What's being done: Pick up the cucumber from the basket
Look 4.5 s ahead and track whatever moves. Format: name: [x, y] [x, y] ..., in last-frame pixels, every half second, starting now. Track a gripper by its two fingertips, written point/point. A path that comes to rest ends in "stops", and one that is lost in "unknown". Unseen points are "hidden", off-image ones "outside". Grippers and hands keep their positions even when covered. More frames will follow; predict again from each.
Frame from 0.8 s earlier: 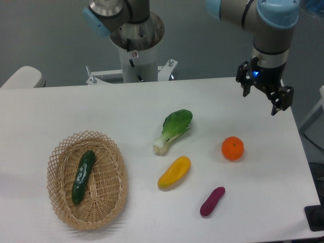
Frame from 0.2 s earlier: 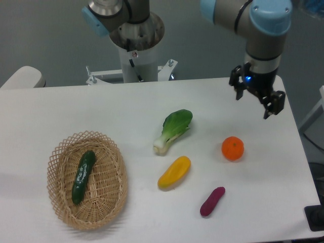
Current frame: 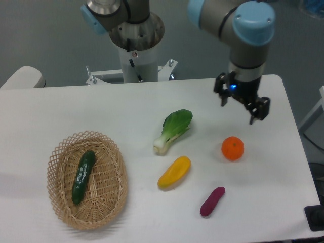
dark green cucumber: [83, 177] [83, 177] [83, 177] [83, 177] [83, 177] [83, 177] [83, 177] [81, 187] [115, 186] [183, 163]
gripper: [253, 122]/[227, 105] [205, 133]/[175, 123] [143, 147]/[112, 143] [103, 167]/[75, 160] [95, 175]/[68, 167] [97, 174]/[72, 166] [89, 174]/[82, 172] [84, 181]/[78, 179] [114, 182]/[107, 180] [194, 159]/[187, 156]

